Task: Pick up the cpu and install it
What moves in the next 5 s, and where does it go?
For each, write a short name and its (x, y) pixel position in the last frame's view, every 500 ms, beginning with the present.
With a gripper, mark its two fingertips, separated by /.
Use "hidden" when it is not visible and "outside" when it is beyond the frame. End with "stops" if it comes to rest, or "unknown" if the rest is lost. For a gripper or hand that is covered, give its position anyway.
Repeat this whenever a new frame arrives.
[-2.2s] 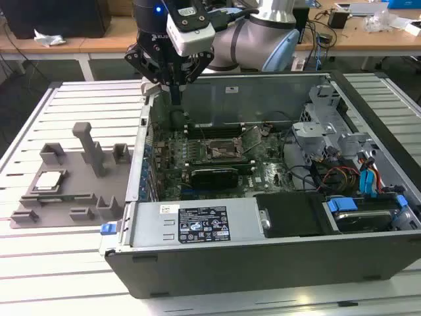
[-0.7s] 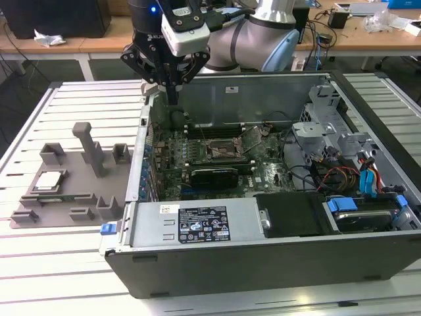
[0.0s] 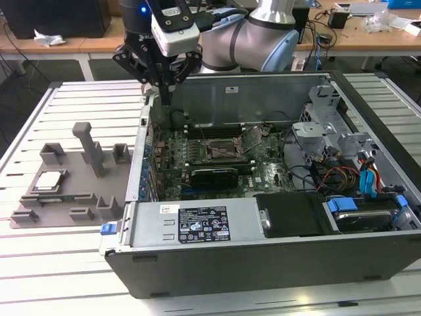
gripper: (168, 108)/(168, 108) (163, 108)/(163, 108) (158, 109)/(157, 109) (153, 109)/(153, 109) (149, 109)/(149, 109) (136, 110)/(136, 110) (130, 110)/(129, 110) (123, 110)/(123, 110) (114, 110)/(114, 110) (105, 112)/(105, 112) (97, 113)/(97, 113)

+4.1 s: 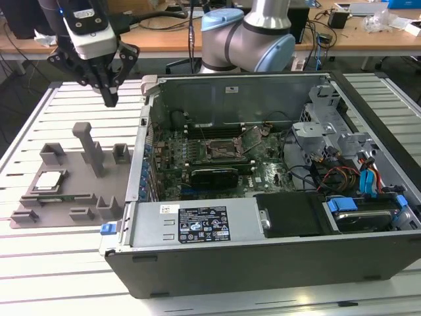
gripper: (112, 111)/(112, 111) (104, 112)/(103, 112) (95, 113)/(95, 113) (85, 113)/(85, 113) (76, 113)/(75, 113) (63, 113)/(63, 113) (55, 118)/(55, 118) (52, 123)/(52, 123) (50, 129)/(49, 129) (49, 134)/(48, 134) (49, 139)/(49, 139)

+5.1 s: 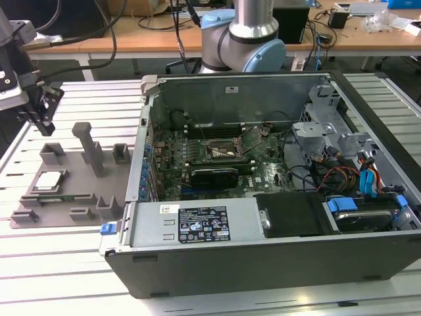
gripper: (49, 139)/(49, 139) (49, 139)/(49, 139) (49, 139)/(49, 139) (49, 139)/(48, 139) (45, 142)/(44, 142) (43, 146)/(42, 146) (42, 155)/(42, 155) (43, 160)/(42, 160) (43, 166)/(42, 166) (43, 172)/(43, 172) (44, 177)/(44, 177)

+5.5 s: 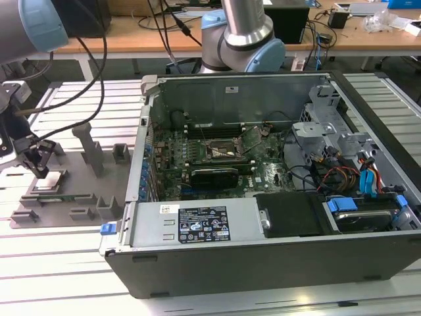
gripper: (44, 181)/(44, 181) (44, 182)/(44, 182) (44, 183)/(44, 183) (48, 183)/(41, 183) (56, 182)/(32, 182) (57, 184)/(33, 184) (58, 184)/(34, 185) (58, 184)/(35, 185) (59, 185)/(36, 186) stops

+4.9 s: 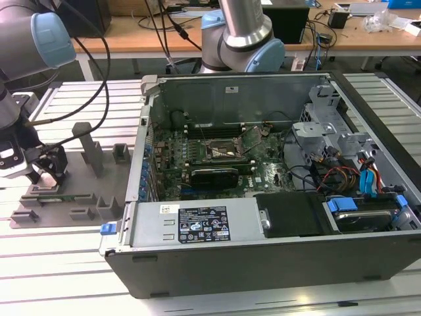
square silver CPU chip: (48, 180) (48, 180) (48, 180) (48, 180) (48, 180) (48, 180) (48, 180) (48, 179) (48, 179) (45, 176) (42, 172)
gripper: (61, 186)/(38, 186) (62, 186)/(39, 186) (62, 185)/(39, 186) (62, 185)/(39, 186) (62, 185)/(39, 186) (62, 185)/(39, 186) (61, 185)/(40, 186) (61, 185)/(40, 186) (60, 184)/(39, 185) (58, 181)/(37, 182) (56, 178)/(35, 178)

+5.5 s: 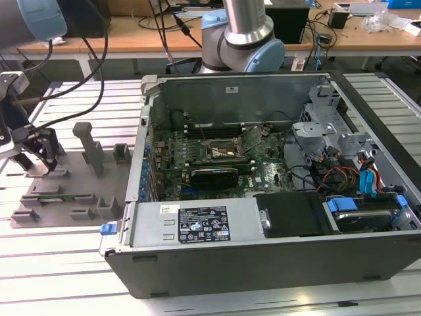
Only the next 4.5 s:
square silver CPU chip: (38, 167) (34, 161) (30, 156) (26, 151) (22, 145) (19, 140) (15, 135) (11, 130) (7, 124) (3, 118)
gripper: (53, 174)/(31, 174) (49, 167)/(27, 168) (44, 161)/(22, 162) (41, 156)/(18, 157) (38, 152)/(14, 152) (35, 147)/(11, 148) (32, 142)/(7, 143) (28, 137)/(3, 137) (24, 131)/outside (21, 125)/outside

